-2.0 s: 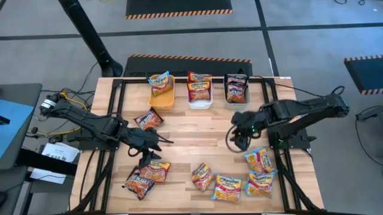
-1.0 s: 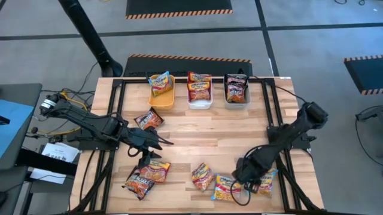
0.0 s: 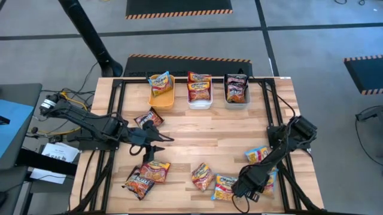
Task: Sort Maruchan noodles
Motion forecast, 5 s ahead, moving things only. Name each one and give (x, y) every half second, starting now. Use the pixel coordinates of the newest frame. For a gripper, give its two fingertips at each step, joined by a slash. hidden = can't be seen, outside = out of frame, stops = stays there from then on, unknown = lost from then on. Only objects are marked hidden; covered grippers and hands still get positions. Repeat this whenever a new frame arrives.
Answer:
blue and yellow noodle packet: (262, 181) (253, 173) (244, 165) (236, 158) (213, 134) (202, 127) (199, 122) (199, 121) (199, 120) (200, 121) (201, 124)
robot's left gripper: (165, 141)/(165, 148) (165, 137)/(166, 144) (166, 129)/(169, 135) (173, 118)/(176, 121) (173, 113)/(177, 115) (175, 109)/(178, 111) (181, 111)/(184, 114) (185, 109)/(188, 112) (189, 110)/(192, 114) (188, 112)/(191, 116) (188, 121)/(189, 125)
robot's right gripper: (262, 187)/(264, 182) (261, 184)/(261, 184) (255, 177)/(255, 177) (236, 156)/(236, 156) (216, 132)/(216, 132) (204, 124)/(204, 124) (199, 121)/(199, 121) (200, 121)/(200, 121) (202, 118)/(202, 118) (204, 119)/(204, 119) (206, 122)/(206, 122)

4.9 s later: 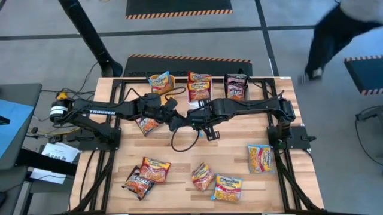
blue and yellow noodle packet: (201, 124) (201, 125) (201, 125) (200, 125) (200, 125) (198, 124) (195, 122) (194, 122) (192, 123) (189, 124) (177, 123)
robot's left gripper: (188, 120)/(190, 124) (187, 115)/(189, 117) (190, 121)/(192, 122) (191, 119)/(193, 120) (190, 122)/(192, 123) (190, 123)/(192, 124) (189, 126)/(190, 126) (189, 125)/(189, 125) (187, 126)/(187, 126) (184, 127)/(184, 127) (176, 126)/(176, 126)

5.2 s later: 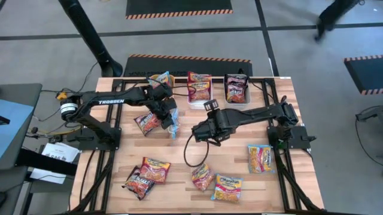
blue and yellow noodle packet: (173, 122) (183, 123) (183, 123) (183, 123) (183, 123) (183, 123) (183, 123) (181, 125) (179, 126) (179, 127) (174, 113)
robot's left gripper: (174, 123)/(174, 123) (169, 115)/(169, 115) (173, 108)/(175, 110) (180, 110)/(183, 112) (183, 103)/(186, 105) (188, 112)/(192, 115) (187, 119)/(190, 121) (182, 124)/(186, 126) (183, 128)/(183, 128) (183, 127)/(183, 127) (174, 108)/(174, 108)
robot's right gripper: (215, 117)/(214, 113) (216, 113)/(216, 108) (216, 113)/(216, 108) (218, 117)/(219, 112) (222, 113)/(224, 108) (226, 104)/(228, 99) stops

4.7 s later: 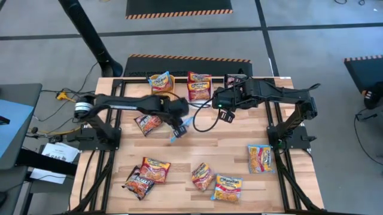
blue and yellow noodle packet: (180, 127) (171, 103) (164, 93) (162, 91) (161, 90) (162, 92) (164, 96) (164, 95) (163, 94) (162, 92) (162, 90)
robot's left gripper: (181, 123)/(181, 123) (169, 99)/(169, 99) (164, 87)/(164, 87) (164, 84)/(164, 84) (157, 82)/(157, 82) (156, 80)/(158, 81) (165, 78)/(167, 79) (168, 102)/(169, 104) (165, 102)/(166, 105) (161, 96)/(163, 99) (159, 85)/(160, 88)

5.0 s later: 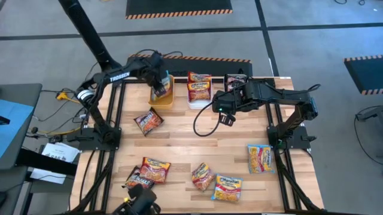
robot's left gripper: (159, 85)/(160, 88) (157, 88)/(159, 90) (157, 82)/(158, 85) (161, 98)/(162, 101) (164, 110)/(164, 114) (164, 112)/(165, 116) (164, 112)/(165, 116) (164, 110)/(165, 114) stops
robot's right gripper: (225, 106)/(227, 101) (225, 106)/(227, 101) (225, 107)/(227, 102) (228, 125)/(229, 120) (242, 141)/(243, 137) (234, 164)/(234, 159) (221, 167)/(220, 161) (210, 159)/(208, 150) (208, 166)/(204, 158) (207, 176)/(203, 169) (206, 178)/(202, 171)

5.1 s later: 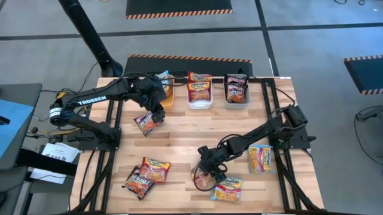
red and yellow noodle packet: (202, 176) (200, 166) (199, 157) (197, 147) (197, 110) (198, 101) (198, 99) stops
robot's right gripper: (205, 176)/(201, 168) (203, 172)/(201, 167) (202, 167)/(202, 167) (200, 147)/(200, 147) (199, 108)/(199, 108) (201, 94)/(201, 94) (201, 94)/(201, 94) (201, 92)/(202, 88) (201, 96)/(203, 92) (198, 95)/(200, 91) (199, 90)/(200, 86)

